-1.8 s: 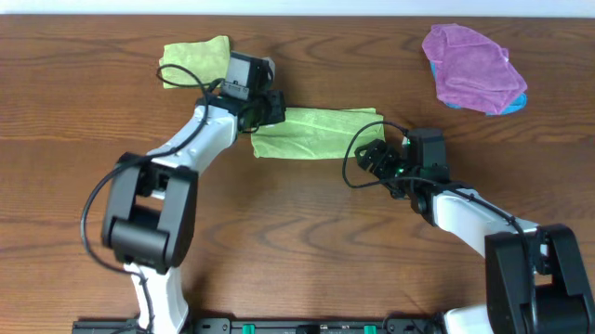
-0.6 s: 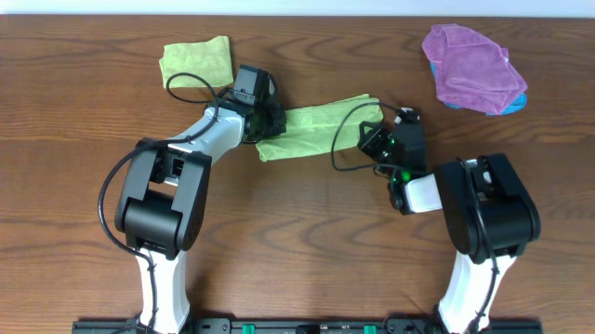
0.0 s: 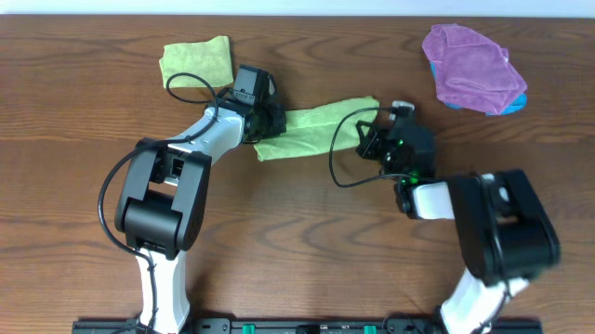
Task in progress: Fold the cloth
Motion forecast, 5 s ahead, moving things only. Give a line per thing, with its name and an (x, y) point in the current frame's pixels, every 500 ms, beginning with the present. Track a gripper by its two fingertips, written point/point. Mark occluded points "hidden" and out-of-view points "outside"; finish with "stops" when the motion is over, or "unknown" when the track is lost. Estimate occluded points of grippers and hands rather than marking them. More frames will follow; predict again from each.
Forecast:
green cloth: (317, 128) (309, 125) (292, 128) (287, 128) (283, 130) stops
robot's left gripper: (280, 125)/(281, 125) (280, 126)/(281, 125) (280, 124)/(281, 124) (266, 109)/(267, 109) (241, 91)/(242, 91) (228, 83)/(229, 82) (219, 83)/(231, 79) (195, 88)/(233, 73) (204, 123)/(240, 103) (223, 160)/(253, 137) (257, 168)/(280, 143)
robot's right gripper: (359, 124)/(359, 124) (338, 109)/(338, 109) (304, 120)/(304, 120) (298, 121)/(298, 121) (281, 127)/(281, 127) (253, 147)/(264, 140) (237, 161)/(265, 142) (313, 138)/(350, 122) (371, 213)/(412, 198) (384, 231)/(424, 224) (384, 234)/(424, 228)

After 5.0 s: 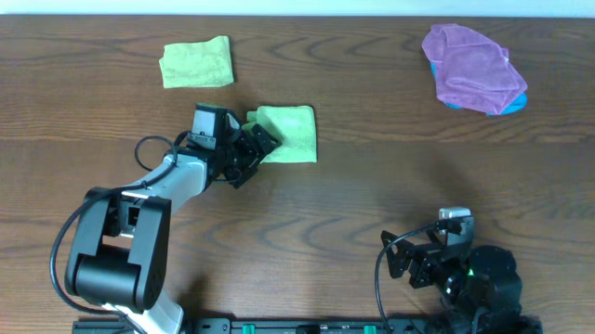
green cloth: (281, 134) (288, 119) (294, 104) (270, 80) (238, 55) (216, 43) (209, 50) (201, 50) (191, 53) (188, 62) (186, 63)
robot's left gripper: (257, 168)/(280, 143) (272, 150)/(285, 137) (285, 123)/(285, 123) (240, 9)/(240, 8) (215, 18)/(216, 18) (209, 37)/(209, 37) (197, 59)/(197, 59) (188, 31)/(189, 31) (183, 53)/(184, 52) (151, 74)/(183, 67) (162, 42)/(166, 41)

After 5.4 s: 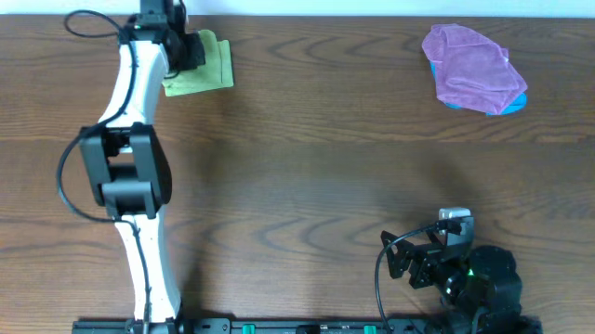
robot's left gripper: (193, 60)/(194, 60) (195, 65)/(195, 64) (151, 33)/(196, 24) (141, 104)/(190, 94) (167, 110)/(217, 106) (158, 161)/(209, 160) (151, 225)/(199, 223) (152, 235)/(199, 235) (153, 235)/(200, 239) stops

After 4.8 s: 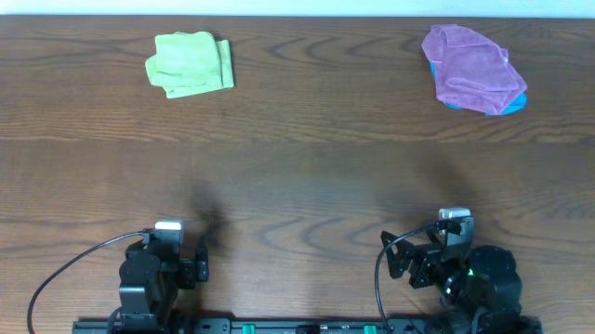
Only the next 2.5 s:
robot's right gripper: (384, 234)/(424, 229) (410, 221)/(455, 225) (427, 225)/(475, 231) (415, 234)/(461, 235) stops

